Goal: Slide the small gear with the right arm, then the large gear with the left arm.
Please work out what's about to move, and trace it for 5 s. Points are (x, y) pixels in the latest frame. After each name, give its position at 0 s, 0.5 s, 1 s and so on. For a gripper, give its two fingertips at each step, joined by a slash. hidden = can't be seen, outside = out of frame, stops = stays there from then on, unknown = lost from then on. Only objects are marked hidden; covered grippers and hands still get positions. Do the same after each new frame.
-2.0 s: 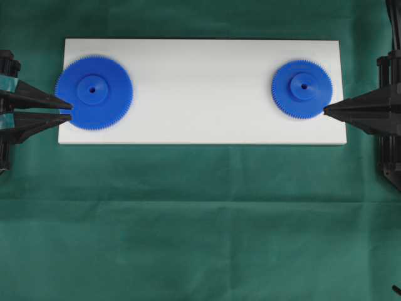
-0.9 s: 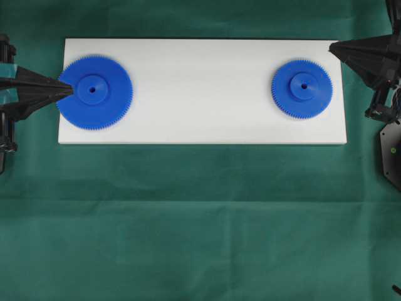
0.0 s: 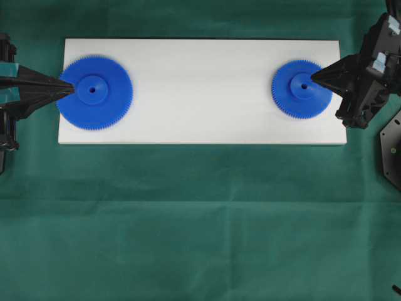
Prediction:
large blue gear: (94, 93) (94, 93) (94, 93) (94, 93) (94, 93) (94, 93) (94, 93) (94, 93) (91, 93) (88, 94) (84, 94)
small blue gear: (302, 89) (302, 89) (302, 89) (302, 89) (300, 89) (300, 88) (283, 86) (221, 84) (192, 85) (172, 87) (152, 88)
robot's left gripper: (67, 85)/(67, 85) (66, 84)/(66, 84) (67, 85)/(67, 85) (67, 85)/(67, 85) (67, 86)/(67, 86) (67, 86)/(67, 86) (67, 87)/(67, 87) (67, 87)/(67, 87) (66, 89)/(66, 89) (60, 89)/(60, 89) (60, 90)/(60, 90)
robot's right gripper: (313, 87)/(322, 69) (307, 93)/(316, 76) (302, 95)/(312, 79) (300, 94)/(310, 79) (301, 94)/(311, 79) (303, 94)/(313, 80) (288, 94)/(298, 79) (225, 94)/(233, 78) (168, 94)/(174, 76) (153, 98)/(157, 78) (153, 97)/(158, 78)

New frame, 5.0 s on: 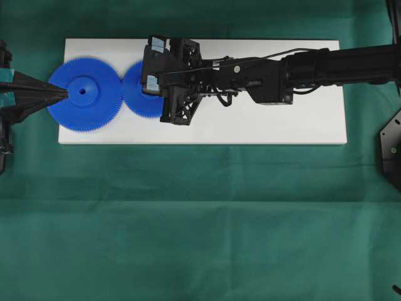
small blue gear: (152, 88) (161, 89) (203, 89) (262, 90) (307, 93) (325, 94) (328, 94) stops
robot's left gripper: (60, 90)/(60, 90) (60, 90)/(60, 90) (61, 92)/(61, 92) (64, 93)/(64, 93) (68, 95)/(68, 95) (68, 95)/(68, 95) (68, 95)/(68, 95) (68, 94)/(68, 94) (68, 94)/(68, 94) (68, 87)/(68, 87) (62, 49)/(62, 49)
robot's right gripper: (153, 97)/(158, 78) (161, 99)/(167, 80) (212, 98)/(220, 81) (273, 104)/(284, 91) (323, 106)/(337, 94) (329, 103)/(343, 92) (329, 95)/(343, 82) (323, 77)/(336, 60) (322, 77)/(334, 60) (313, 91)/(321, 72) (313, 92)/(321, 73)

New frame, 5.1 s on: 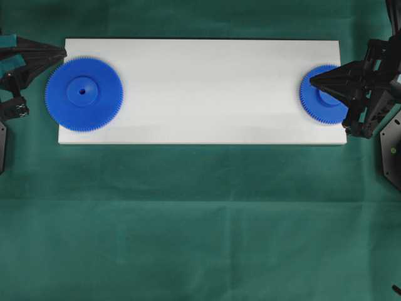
large blue gear: (84, 94) (84, 94) (84, 94) (84, 94) (85, 94) (90, 92) (113, 92) (180, 92) (248, 93) (258, 94) (269, 96)
robot's left gripper: (62, 47)/(62, 47) (84, 58)/(84, 58) (87, 73)/(87, 73) (86, 78)/(86, 78) (89, 82)/(89, 82) (88, 84)/(88, 84) (103, 88)/(103, 88) (187, 92)/(187, 92) (255, 93)/(255, 93) (277, 96)/(277, 96) (276, 96)/(276, 96)

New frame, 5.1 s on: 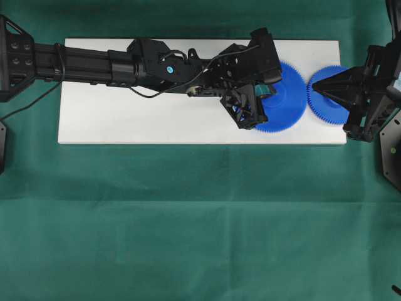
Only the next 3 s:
large blue gear: (270, 96) (265, 98) (207, 95) (144, 95) (111, 96) (98, 97) (95, 98)
robot's left gripper: (275, 96)/(275, 96) (269, 98)/(269, 98) (203, 95)/(203, 95) (133, 93)/(133, 93) (99, 93)/(99, 93) (97, 91)/(97, 91) (103, 79)/(103, 79)

